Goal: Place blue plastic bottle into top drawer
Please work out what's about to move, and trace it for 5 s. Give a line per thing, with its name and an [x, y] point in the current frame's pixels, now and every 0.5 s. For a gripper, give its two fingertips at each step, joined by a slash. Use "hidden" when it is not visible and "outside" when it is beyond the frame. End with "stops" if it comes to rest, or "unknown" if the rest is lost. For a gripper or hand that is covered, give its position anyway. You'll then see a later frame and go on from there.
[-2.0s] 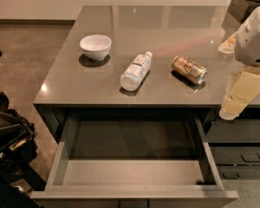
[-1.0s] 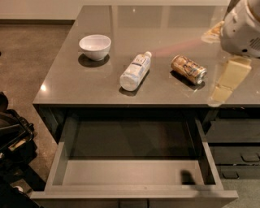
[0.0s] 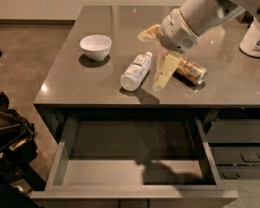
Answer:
robot gripper: [138, 37]/[156, 89] [134, 37]/[154, 87] [130, 35]/[153, 84] [127, 34]/[153, 81] [123, 33]/[152, 78] [120, 32]/[148, 76] [118, 35]/[145, 78] [116, 43]/[145, 83] [119, 49]/[146, 90] [122, 54]/[143, 92] [119, 59]/[132, 85]

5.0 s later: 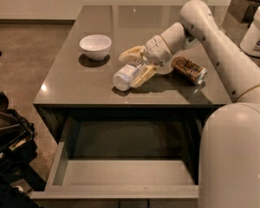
white and blue plastic bottle: [132, 72] [129, 72] [128, 72] [128, 72] [128, 72] [130, 55] [114, 40] [109, 43] [111, 59] [115, 82] [119, 106]
robot gripper: [119, 59]/[132, 85] [120, 62]/[129, 82] [120, 62]/[127, 80] [120, 62]/[127, 79] [120, 62]/[127, 78] [124, 43]/[129, 65] [110, 20]/[113, 54] [105, 22]/[107, 57] [107, 40]/[108, 73] [114, 65]/[112, 95] [120, 91]/[116, 116]

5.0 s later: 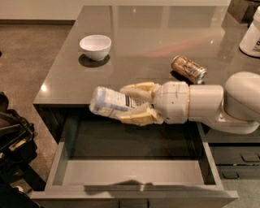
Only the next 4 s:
white and blue plastic bottle: [119, 106] [119, 112] [119, 119] [123, 135] [125, 146] [127, 154] [127, 157] [127, 156] [128, 155]
robot gripper: [120, 91]/[116, 116] [121, 98]/[115, 122] [121, 105]/[115, 128] [125, 123]/[118, 144] [127, 134]/[120, 154] [129, 143]/[121, 162] [129, 146]/[121, 164] [130, 145]/[122, 163] [131, 143]/[122, 161]

